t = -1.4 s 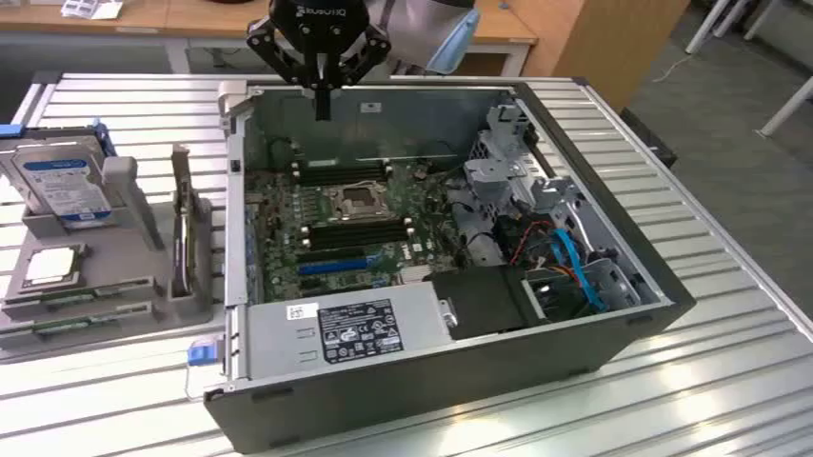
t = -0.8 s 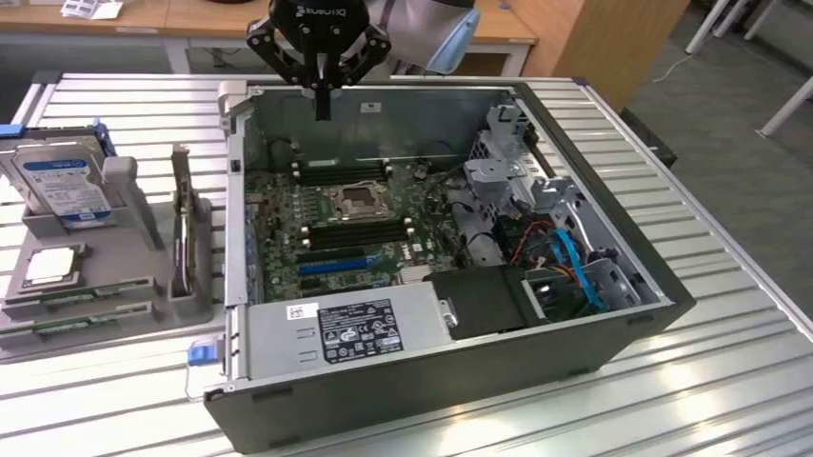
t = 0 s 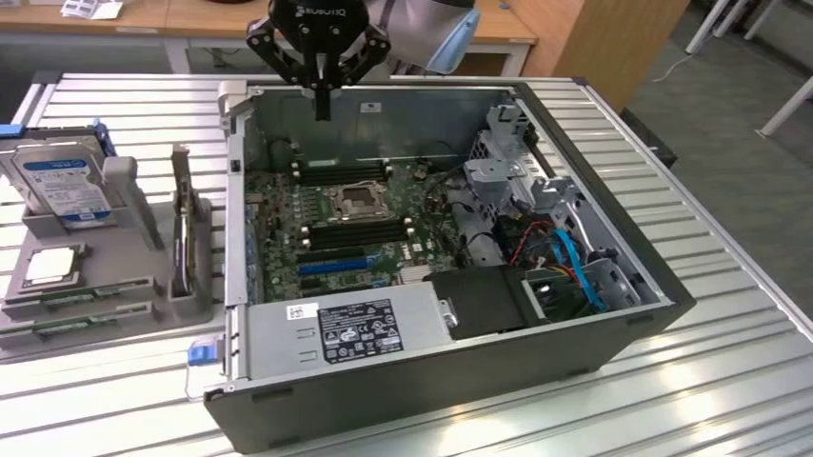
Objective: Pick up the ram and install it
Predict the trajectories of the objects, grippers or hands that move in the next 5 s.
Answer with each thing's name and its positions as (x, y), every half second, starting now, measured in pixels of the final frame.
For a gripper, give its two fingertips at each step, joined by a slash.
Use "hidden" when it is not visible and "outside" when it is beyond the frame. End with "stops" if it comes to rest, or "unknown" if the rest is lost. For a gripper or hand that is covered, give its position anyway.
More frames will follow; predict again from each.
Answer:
black two-finger gripper: (319, 119)/(327, 119) (297, 120)/(305, 120) (276, 120)/(283, 120) (254, 120)/(262, 120) (231, 122)/(239, 121) (207, 122)/(216, 122) (181, 122)/(190, 122) (154, 123)/(163, 123) (127, 124)/(136, 124) (99, 125)/(109, 125) (74, 126)/(84, 125)

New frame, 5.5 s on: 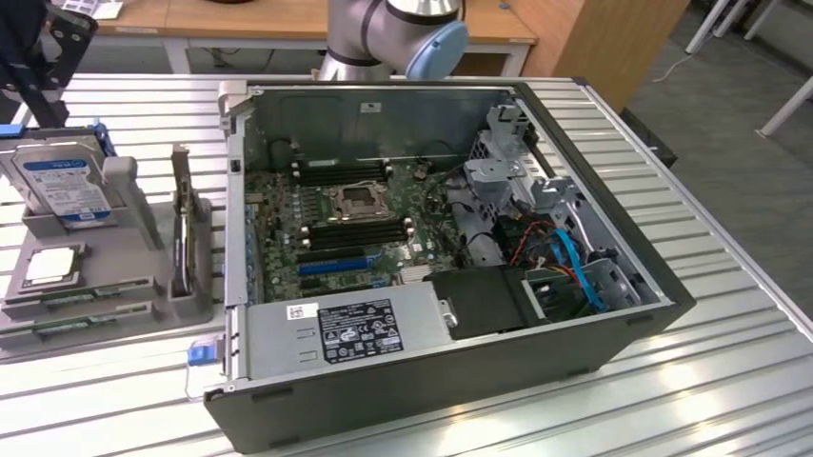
black two-finger gripper: (48, 127)/(58, 126) (48, 127)/(58, 126) (48, 127)/(58, 126) (48, 127)/(58, 126) (46, 132)/(56, 131) (42, 140)/(53, 139) (38, 149)/(49, 147) (34, 157)/(45, 156) stops

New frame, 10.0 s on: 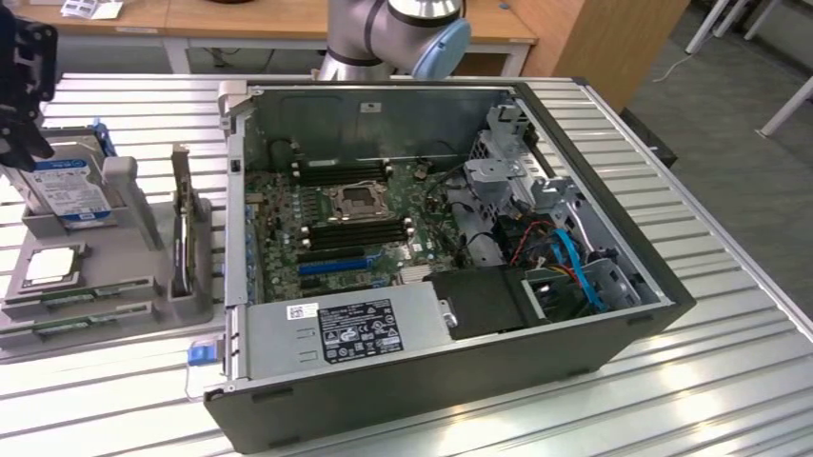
black two-finger gripper: (28, 170)/(48, 156) (29, 170)/(47, 156) (29, 171)/(46, 156) (30, 171)/(45, 156) (31, 172)/(44, 157) (37, 179)/(48, 164) (43, 187)/(53, 172) (47, 194)/(57, 179) (53, 201)/(62, 186) (58, 208)/(67, 193) (62, 215)/(71, 199)

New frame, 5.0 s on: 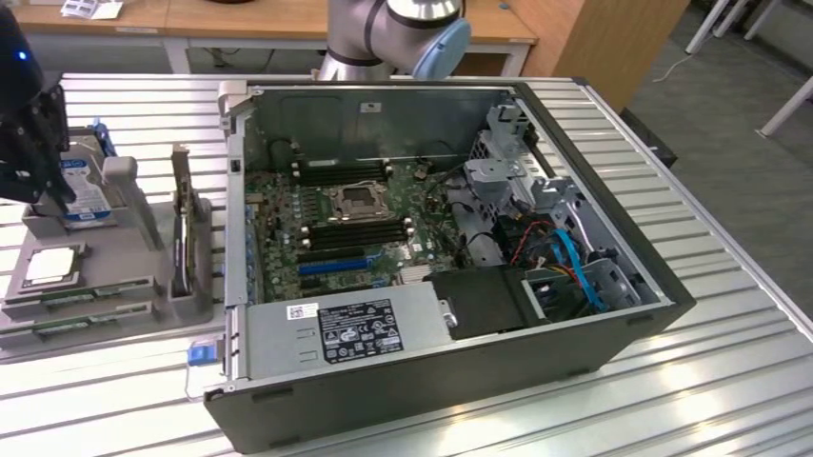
black two-finger gripper: (62, 215)/(71, 199) (67, 221)/(75, 206) (71, 228)/(78, 212) (73, 235)/(80, 220) (75, 247)/(81, 232) (73, 265)/(79, 249) (74, 282)/(79, 265) (75, 295)/(80, 278) (78, 300)/(83, 282) (81, 306)/(87, 288) (85, 312)/(90, 294)

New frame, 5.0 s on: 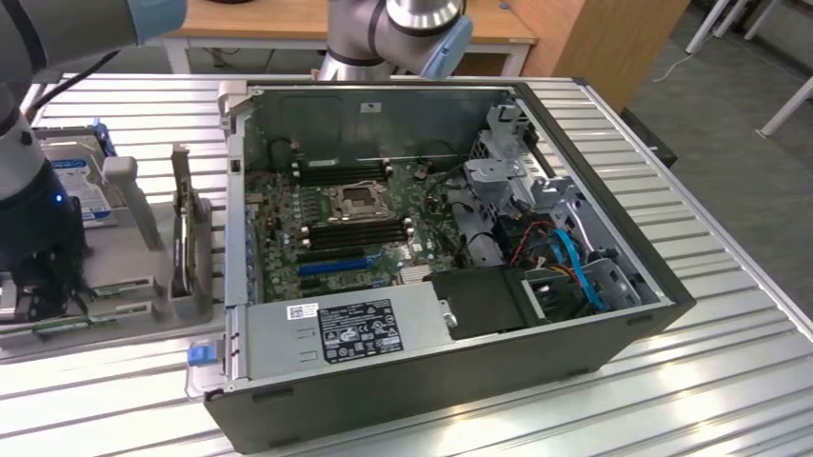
black two-finger gripper: (85, 312)/(90, 294) (88, 315)/(93, 298) (91, 317)/(97, 300) (93, 316)/(98, 299) (95, 314)/(101, 297) (98, 312)/(103, 296) (101, 318)/(105, 301) (103, 323)/(107, 306) stops

